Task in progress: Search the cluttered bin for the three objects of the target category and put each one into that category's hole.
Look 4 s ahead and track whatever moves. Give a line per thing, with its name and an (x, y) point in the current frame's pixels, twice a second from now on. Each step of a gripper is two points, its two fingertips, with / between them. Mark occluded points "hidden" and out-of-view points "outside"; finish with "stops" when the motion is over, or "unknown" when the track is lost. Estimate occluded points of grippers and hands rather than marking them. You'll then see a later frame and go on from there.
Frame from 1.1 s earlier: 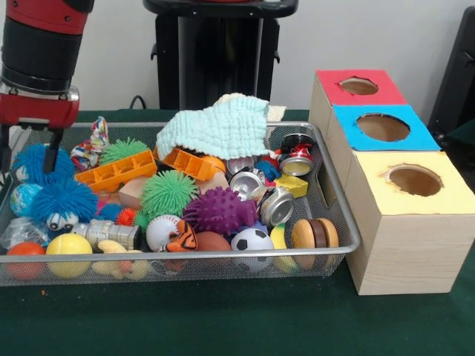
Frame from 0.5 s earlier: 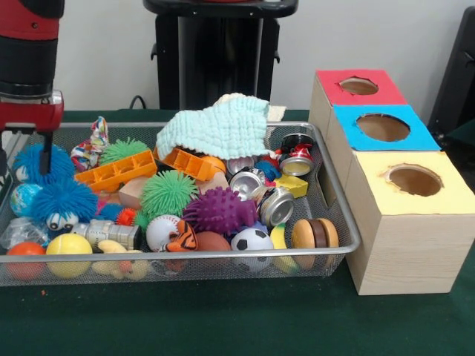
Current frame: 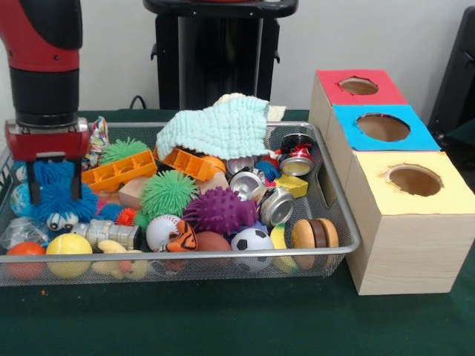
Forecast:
yellow tennis ball: (69, 256) (69, 256) (70, 256) (70, 256) (68, 256) (64, 256) (60, 256) stops
orange ball: (26, 261) (26, 261) (27, 261) (27, 261) (26, 261) (22, 261) (18, 261) stops
silver cylindrical toy: (106, 235) (107, 236) (108, 237) (106, 237) (102, 235) (96, 233) (91, 231) stops
multicolored spiky caterpillar toy: (123, 216) (124, 217) (124, 217) (122, 217) (120, 215) (114, 213) (109, 211) stops
gripper: (67, 201)/(37, 205) (102, 225)/(73, 230) (100, 225)/(74, 230) (99, 225)/(74, 230) (92, 224)/(66, 229) (81, 226)/(54, 230) (71, 228)/(45, 232) (71, 232)/(45, 237) (69, 237)/(44, 242)

